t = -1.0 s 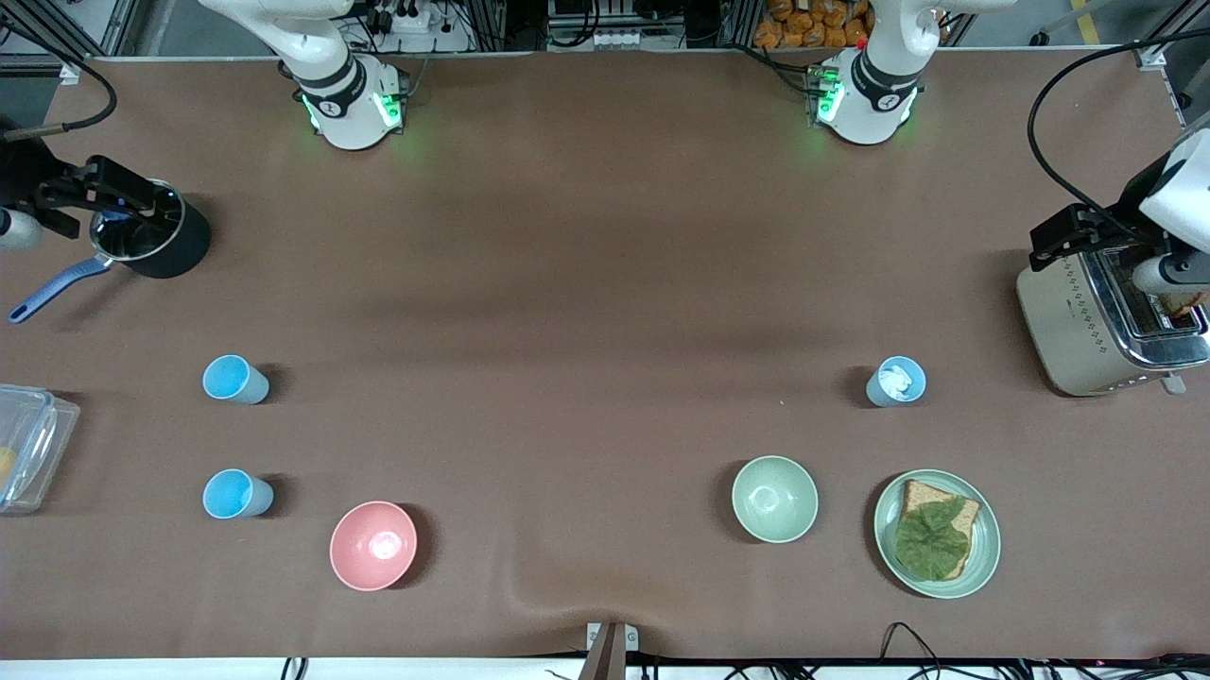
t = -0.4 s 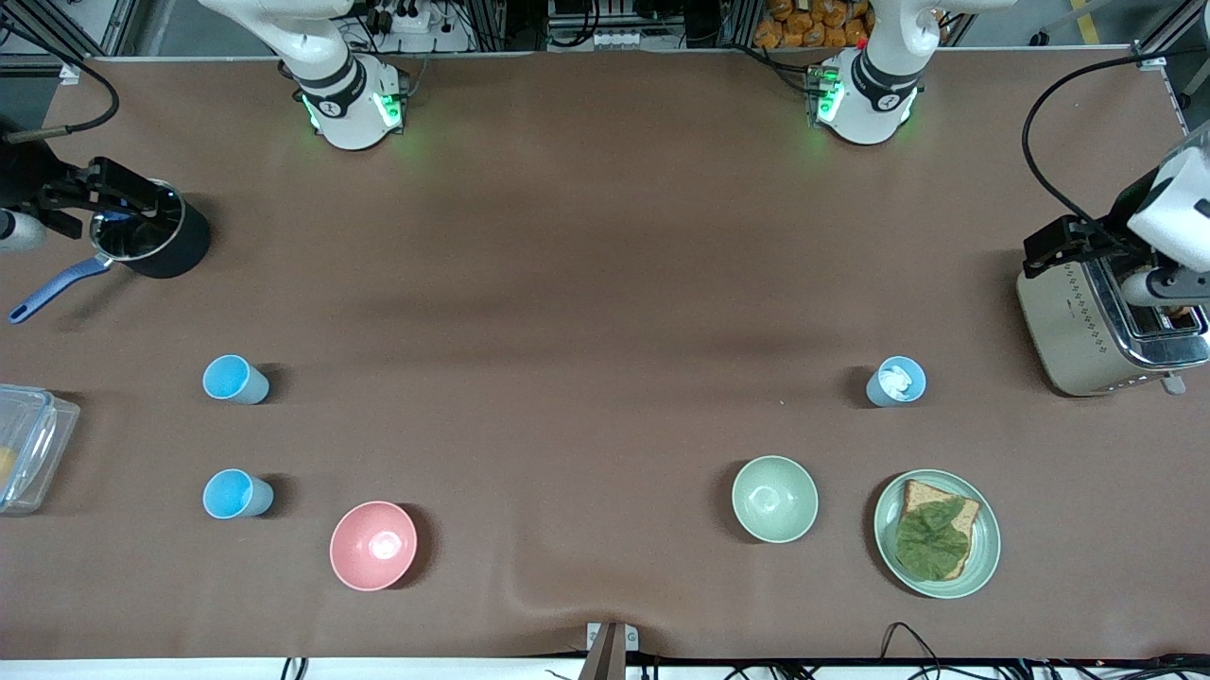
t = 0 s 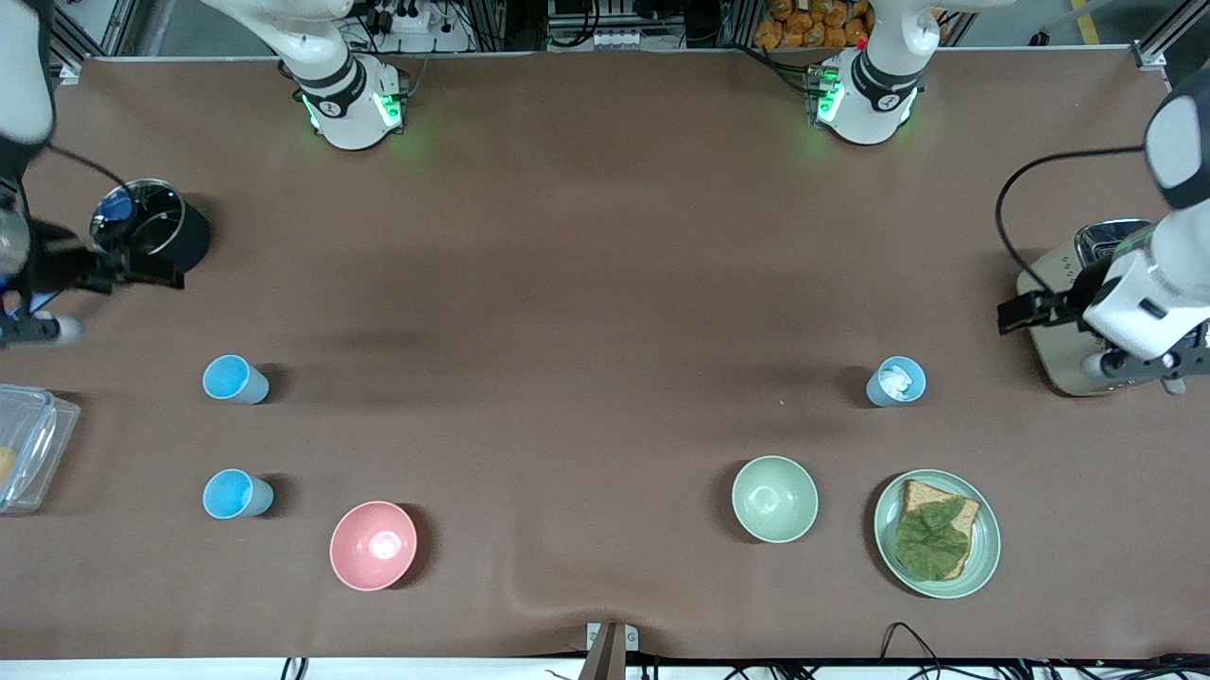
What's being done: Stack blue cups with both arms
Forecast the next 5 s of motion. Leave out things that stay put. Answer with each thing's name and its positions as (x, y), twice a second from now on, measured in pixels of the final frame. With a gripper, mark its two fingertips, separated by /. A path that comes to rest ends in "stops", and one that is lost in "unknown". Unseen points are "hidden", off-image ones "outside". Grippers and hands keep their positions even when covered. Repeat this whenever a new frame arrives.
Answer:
blue cup: (236, 380) (236, 380) (236, 380) (236, 380) (236, 378) (238, 368) (253, 360) (303, 354) (358, 349) (423, 340) (568, 332)
pale blue cup with white contents: (896, 382) (896, 382) (896, 382) (896, 382) (879, 382) (816, 378) (671, 345) (606, 335) stops
robot's left gripper: (1003, 330)/(1074, 326) (942, 378)/(1001, 374) (913, 391)/(967, 387) (889, 388)/(938, 386) (890, 387)/(901, 387) (827, 384)/(829, 384) (684, 346)/(686, 346) (609, 329)/(610, 328) (618, 338)/(637, 333) (692, 353)/(749, 333) (940, 345)/(1010, 327)
robot's right gripper: (115, 288)/(182, 283) (178, 362)/(235, 358) (215, 370)/(267, 366) (233, 374)/(262, 370) (250, 374)/(252, 374) (251, 361)/(254, 360) (264, 347)/(267, 346) (311, 343)/(314, 342) (355, 332)/(358, 331) (436, 321)/(439, 320) (548, 317)/(551, 315)

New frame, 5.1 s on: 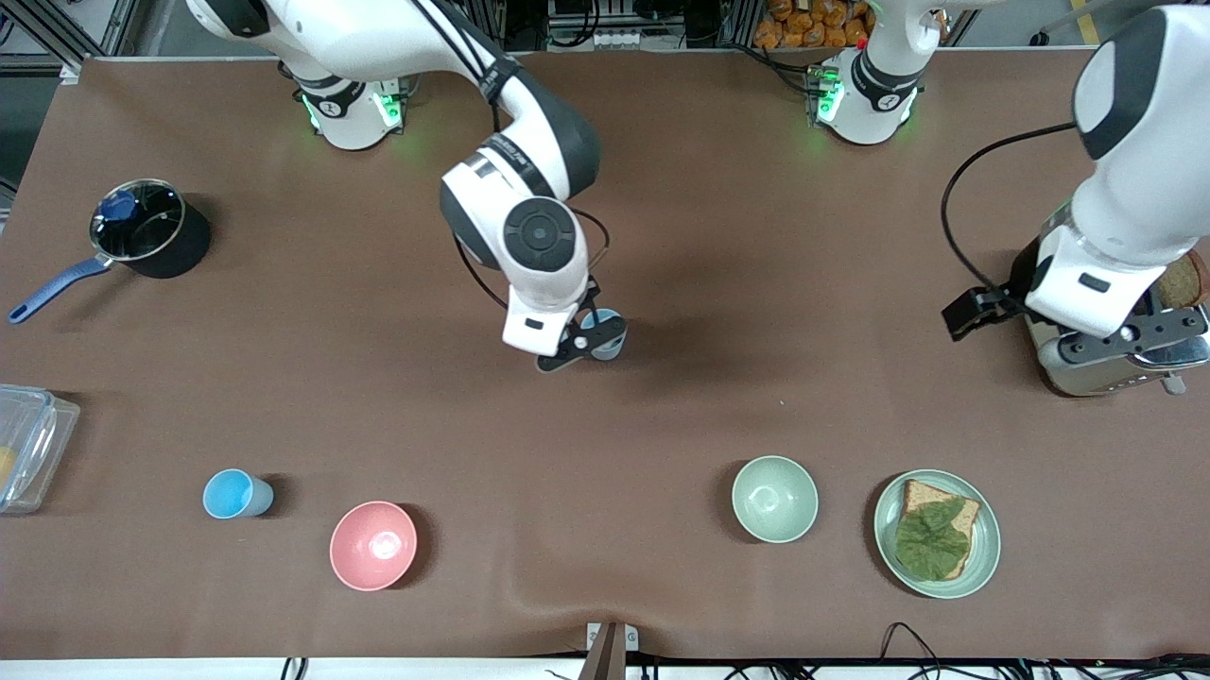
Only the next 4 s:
robot's left gripper: (957, 332)/(1029, 315) (974, 300)/(1051, 288) (1002, 285)/(1075, 275) (1001, 282)/(1073, 272) (1003, 277)/(1076, 266) (1011, 265)/(1086, 255) (1025, 254)/(1103, 244) stops
robot's right gripper: (558, 318)/(561, 317) (599, 306)/(602, 305) (610, 311)/(613, 311) (604, 313)/(619, 309) (558, 340)/(614, 330) (388, 342)/(455, 329) (164, 307)/(238, 295) (67, 248)/(147, 243) (70, 276)/(146, 269)

